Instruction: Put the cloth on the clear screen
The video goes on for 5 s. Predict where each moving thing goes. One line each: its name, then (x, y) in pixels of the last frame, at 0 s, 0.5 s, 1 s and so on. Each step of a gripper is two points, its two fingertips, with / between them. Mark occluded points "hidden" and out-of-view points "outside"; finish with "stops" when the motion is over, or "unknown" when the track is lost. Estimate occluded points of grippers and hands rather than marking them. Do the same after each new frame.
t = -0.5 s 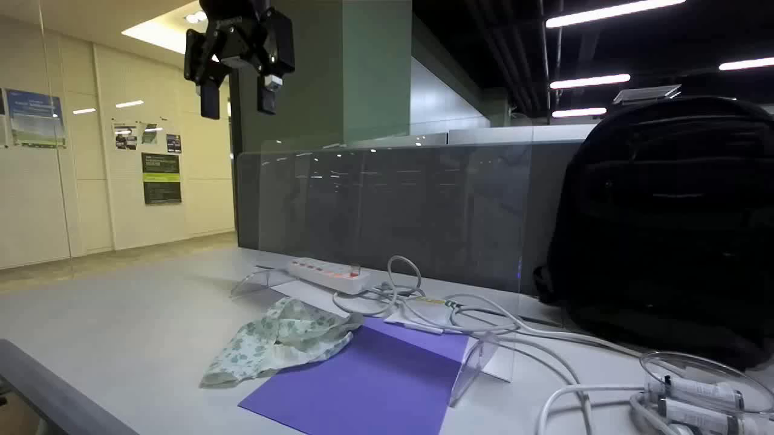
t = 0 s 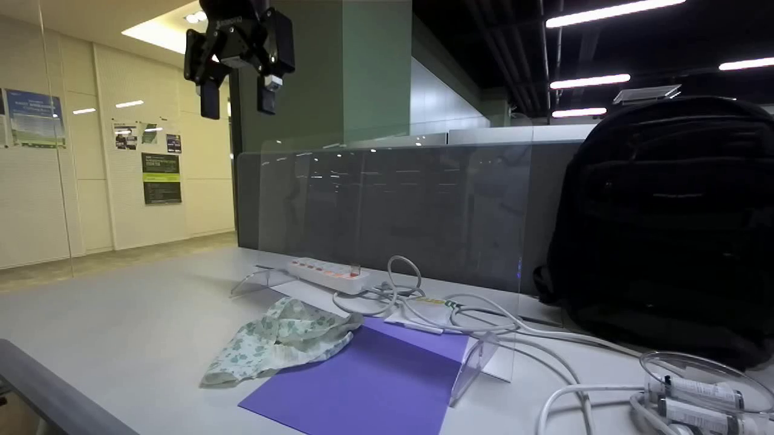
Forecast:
pale green floral cloth: (281, 341) (281, 341) (281, 341) (281, 341) (281, 341) (281, 341) (281, 341) (281, 341) (281, 342) (283, 323) (285, 300)
gripper: (266, 113)/(213, 118) (275, 119)/(227, 124) (282, 181)/(247, 182) (285, 220)/(254, 216) (286, 238)/(254, 233) (307, 270)/(274, 264) (302, 296)/(270, 288) (297, 308)/(267, 298) (294, 314)/(275, 307) (284, 307)/(282, 306) (285, 271)/(285, 271)

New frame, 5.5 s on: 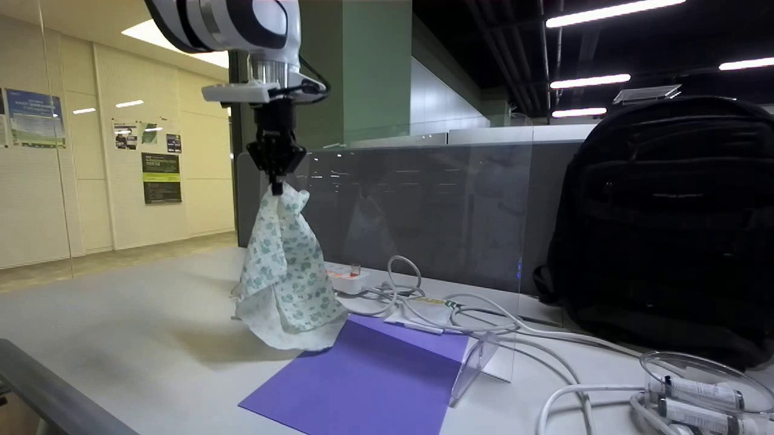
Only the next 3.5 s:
pale green floral cloth: (288, 277) (289, 254) (291, 231) (291, 193) (296, 161) (302, 155) (307, 161) (312, 168)
gripper: (277, 196)/(276, 196) (280, 174)/(279, 174) (287, 164)/(287, 164) (295, 121)/(295, 121) (323, 83)/(322, 82) (353, 101)/(352, 101) (374, 129)/(373, 129) (381, 128)/(368, 127)

